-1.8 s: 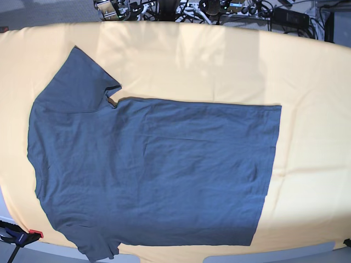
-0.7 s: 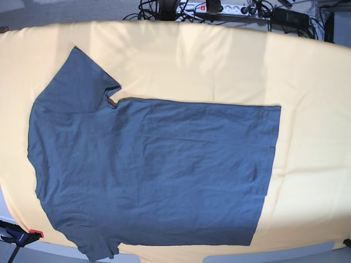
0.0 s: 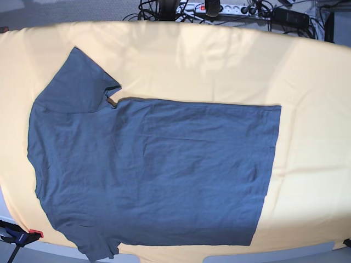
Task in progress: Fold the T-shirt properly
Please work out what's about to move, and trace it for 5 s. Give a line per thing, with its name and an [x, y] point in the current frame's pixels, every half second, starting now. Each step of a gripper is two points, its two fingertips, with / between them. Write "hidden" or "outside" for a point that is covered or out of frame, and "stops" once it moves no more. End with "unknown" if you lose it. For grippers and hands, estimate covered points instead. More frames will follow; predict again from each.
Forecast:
blue T-shirt: [146, 164] [146, 164] [146, 164] [146, 164] [146, 165] [145, 165] [145, 166] [147, 161] [151, 141] [154, 128] [154, 137]
robot's left gripper: outside [280, 31]/[280, 30] [286, 86]/[286, 85] [284, 115]/[280, 92] [262, 131]/[259, 108] [260, 126]/[259, 125] [260, 126]/[260, 125] [262, 111]/[262, 110] [279, 97]/[279, 96] [280, 60]/[281, 59] [268, 87]/[268, 85]
robot's right gripper: outside [53, 26]/[52, 26] [78, 83]/[77, 84] [80, 81]/[79, 81] [79, 79]/[78, 80] [87, 55]/[73, 68] [75, 78]/[63, 87] [66, 87]/[65, 88] [52, 58]/[50, 59] [37, 39]/[36, 40] [43, 90]/[42, 92]

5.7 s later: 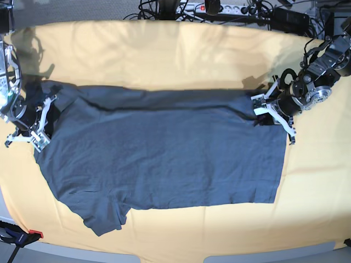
blue T-shirt: [154, 148] [152, 151] [151, 152] [151, 153] [151, 154] [151, 155] [151, 155] [151, 156] [142, 160] [141, 152] [149, 132]
robot's left gripper: [261, 129]/[260, 128] [261, 149]/[261, 147] [258, 164]/[257, 160] [263, 138]/[261, 111] [267, 121]/[267, 96] [280, 134]/[278, 118] [275, 129]/[275, 128] [276, 140]/[276, 139] [280, 142]/[280, 141] [280, 134]/[279, 132] [289, 106]/[289, 105]
robot's right gripper: [53, 139]/[52, 140] [60, 148]/[59, 149] [57, 155]/[49, 160] [84, 135]/[69, 155] [92, 93]/[78, 112] [81, 96]/[67, 116] [64, 80]/[52, 102] [49, 101]/[39, 114] [24, 112]/[23, 114] [29, 101]/[27, 103] [36, 78]/[35, 80]

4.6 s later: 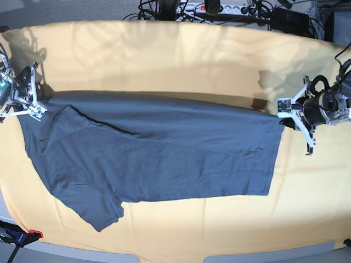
blue T-shirt: [141, 150] [151, 128] [151, 113] [149, 98] [150, 95] [149, 94] [149, 94] [150, 95] [152, 96] [154, 98] [157, 110]
robot's left gripper: [281, 128]/[281, 126] [291, 105]/[291, 104] [293, 93]/[293, 91] [288, 68]/[288, 67] [299, 92]/[300, 76] [327, 165]/[318, 156] [294, 155]/[287, 157] [259, 149]/[258, 149] [269, 164]/[269, 165] [269, 164]/[269, 164] [271, 171]/[271, 171]
robot's right gripper: [32, 95]/[31, 97] [35, 71]/[34, 73] [31, 59]/[30, 61] [32, 38]/[31, 40] [31, 50]/[27, 65] [23, 92]/[16, 106] [20, 109]/[12, 123] [24, 121]/[14, 133] [54, 159]/[36, 162] [76, 166]/[62, 163] [72, 190]/[71, 189]

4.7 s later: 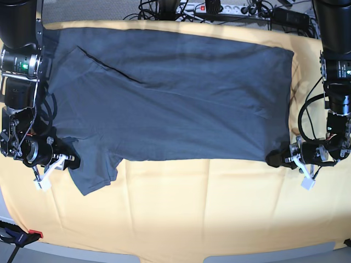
blue T-shirt: [155, 99] [158, 117] [155, 125] [151, 125] [150, 122] [149, 117] [147, 110] [144, 106] stops
robot's left gripper: [270, 164]/[269, 164] [273, 179]/[272, 179] [266, 207]/[265, 207] [258, 195]/[258, 195] [265, 192]/[265, 192] [276, 186]/[276, 186] [272, 150]/[272, 150] [276, 147]/[276, 146] [278, 117]/[270, 106] stops
robot's right gripper: [82, 167]/[74, 166] [67, 195]/[66, 195] [65, 199]/[64, 199] [53, 188]/[53, 188] [48, 171]/[47, 171] [46, 166]/[45, 166] [45, 158]/[44, 158] [42, 151]/[41, 151] [47, 137]/[35, 142] [61, 145]/[45, 150] [56, 150]/[56, 150]

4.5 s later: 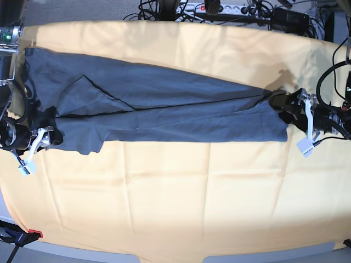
blue T-shirt: [144, 105] [144, 104] [145, 103] [145, 103] [145, 102] [148, 101] [148, 101] [148, 101] [148, 101] [152, 104] [167, 114]
robot's left gripper: [279, 117]/[270, 105] [279, 117]/[270, 105] [280, 121]/[271, 109] [300, 148]/[290, 137] [325, 162]/[315, 152] [343, 162]/[331, 152] outside/[348, 143] [339, 127]/[334, 132] [308, 121]/[300, 123] [273, 124]/[266, 125] [291, 150]/[290, 150]
robot's right gripper: [63, 145]/[46, 150] [58, 149]/[57, 150] [68, 139]/[67, 140] [73, 103]/[72, 104] [59, 88]/[59, 89] [60, 93]/[51, 104] [74, 105]/[74, 105] [77, 101]/[77, 101] [77, 101]/[77, 102] [78, 101]/[77, 102] [92, 119]/[78, 128]

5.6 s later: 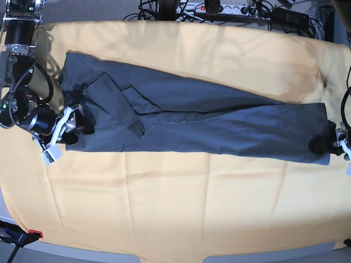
blue T-shirt: [182, 115] [169, 113] [154, 110] [150, 109] [150, 109] [150, 109] [150, 109] [150, 109] [149, 109] [146, 109] [143, 109]
robot's left gripper: [313, 151]/[313, 151] [275, 163]/[274, 163] [224, 147]/[223, 146] [198, 150]/[191, 144] [220, 149]/[215, 143] [227, 134]/[227, 134] [192, 139]/[192, 139] [207, 121]/[207, 120] [215, 119]/[215, 119] [216, 119]/[216, 119] [219, 121]/[219, 121]
robot's right gripper: [95, 134]/[80, 143] [106, 131]/[91, 140] [105, 134]/[90, 143] [105, 134]/[90, 143] [105, 134]/[90, 143] [105, 134]/[90, 143] [105, 134]/[90, 143] [80, 155]/[63, 163] [56, 108]/[41, 105] [106, 105]/[92, 105] [88, 107]/[85, 108]

